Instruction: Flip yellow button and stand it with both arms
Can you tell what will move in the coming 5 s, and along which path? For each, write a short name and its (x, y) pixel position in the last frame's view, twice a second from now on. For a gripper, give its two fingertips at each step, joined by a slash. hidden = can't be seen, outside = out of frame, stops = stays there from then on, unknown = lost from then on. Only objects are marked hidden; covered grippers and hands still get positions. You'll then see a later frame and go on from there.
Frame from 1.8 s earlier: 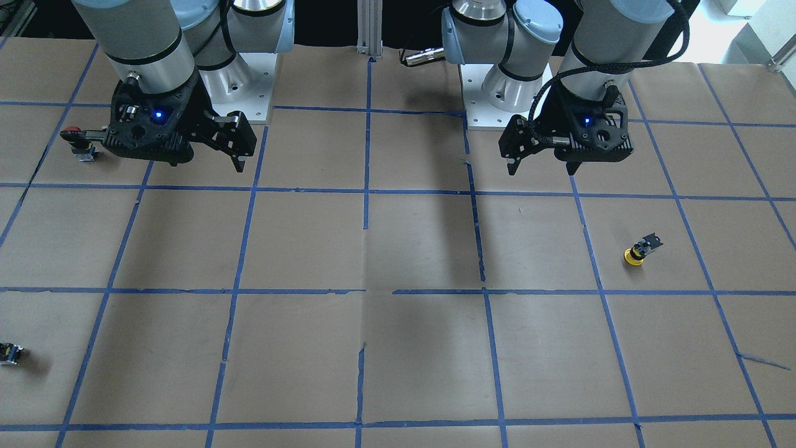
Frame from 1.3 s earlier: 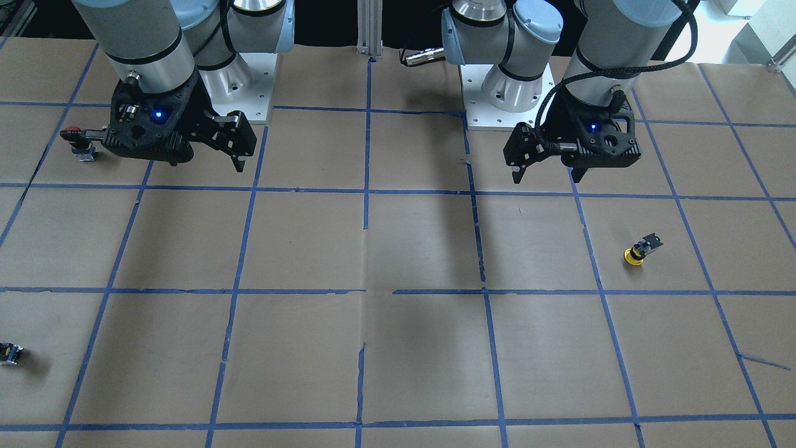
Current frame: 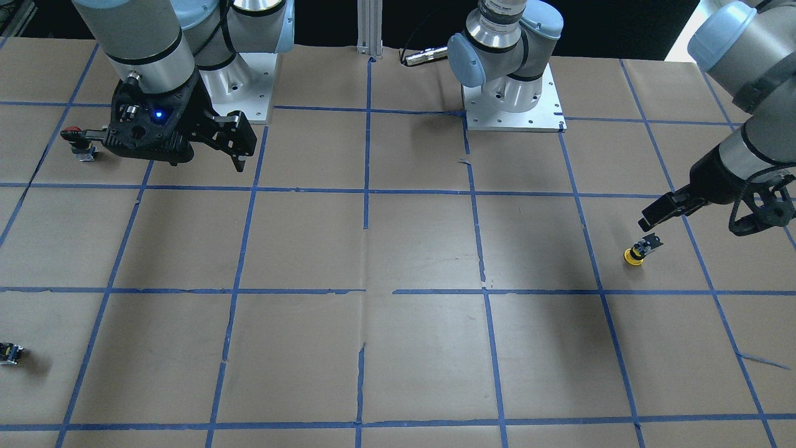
yellow push button: (643, 249) (643, 249) (643, 249) (643, 249) (643, 250) (643, 250) (643, 250) (643, 250) (643, 247) (643, 243) (620, 240)
robot's left gripper: (680, 213)/(642, 227) (693, 229)/(657, 241) (676, 238)/(642, 250) (673, 240)/(642, 252) (670, 238)/(647, 247) (669, 239)/(645, 248) (666, 240)/(641, 250) (664, 240)/(639, 250) (660, 243)/(639, 251) (658, 242)/(644, 248) (637, 236)/(623, 242)
robot's right gripper: (239, 167)/(180, 162) (239, 167)/(180, 162) (239, 167)/(180, 161) (239, 166)/(180, 161) (239, 166)/(180, 160) (239, 166)/(180, 160) (239, 166)/(180, 160) (239, 166)/(180, 160) (238, 165)/(179, 158) (237, 158)/(177, 152) (238, 148)/(178, 141)

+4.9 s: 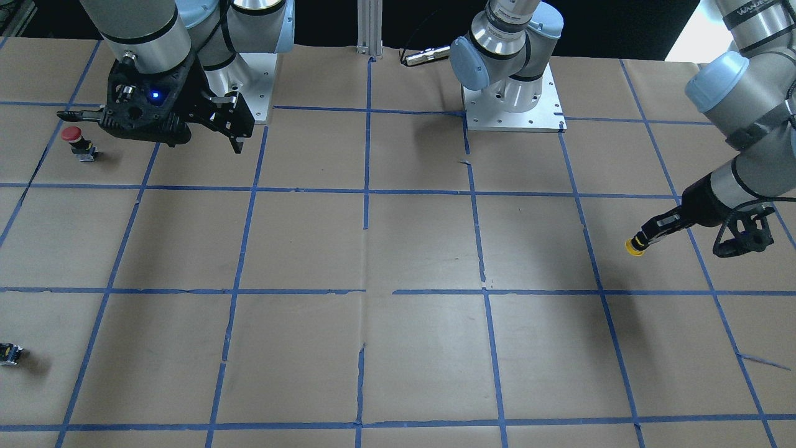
yellow push button: (643, 240) (543, 240) (453, 218) (364, 192) (343, 183) (340, 182) (340, 182) (340, 182) (340, 182) (340, 182) (321, 185)
robot's left gripper: (653, 235)/(637, 240) (554, 232)/(548, 240) (450, 213)/(451, 221) (375, 185)/(378, 192) (353, 175)/(356, 182) (351, 175)/(354, 181) (351, 175)/(354, 181) (351, 175)/(354, 181) (351, 175)/(354, 181) (352, 173)/(356, 181) (363, 164)/(366, 172)
robot's right gripper: (238, 149)/(178, 143) (243, 150)/(186, 144) (246, 162)/(204, 155) (237, 170)/(225, 157) (270, 162)/(275, 150) (327, 155)/(327, 145) (327, 179)/(327, 170) (332, 181)/(331, 176) stops

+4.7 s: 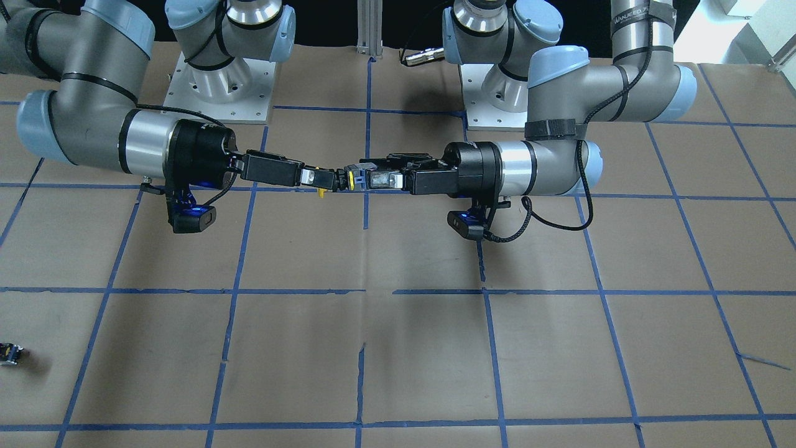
yellow push button: (340, 182) (303, 188) (267, 195) (210, 203) (129, 214) (85, 212) (53, 210) (48, 223) (49, 228) stops
robot's left gripper: (356, 167)/(364, 179) (380, 175)/(374, 182) (448, 232)/(431, 247) (553, 218)/(510, 230) (602, 187)/(550, 199) (598, 188)/(542, 194) (599, 194)/(542, 196) stops
robot's right gripper: (334, 180)/(333, 178) (322, 184)/(320, 182) (282, 191)/(271, 189) (214, 198)/(195, 197) (139, 209)/(117, 209) (83, 212)/(61, 215) (60, 203)/(38, 206) (54, 216)/(32, 220) (57, 222)/(34, 226) (63, 213)/(15, 218) (36, 211)/outside

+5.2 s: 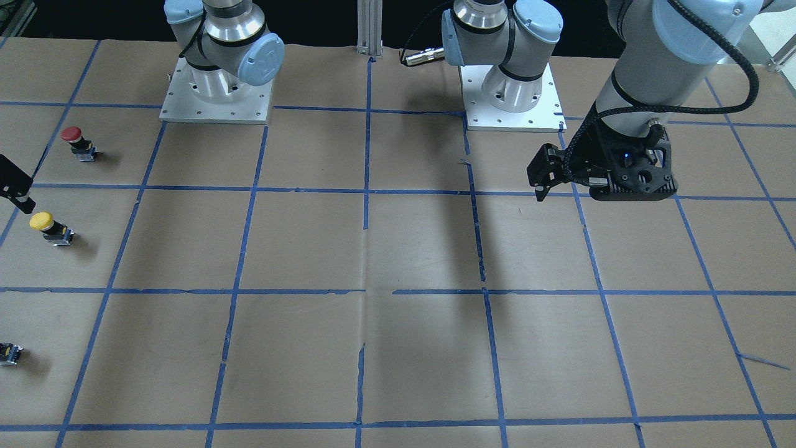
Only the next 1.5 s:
robot's right gripper: (31, 210)/outside (78, 205)/(15, 202) (174, 196)/(112, 184) (214, 191)/(153, 177)

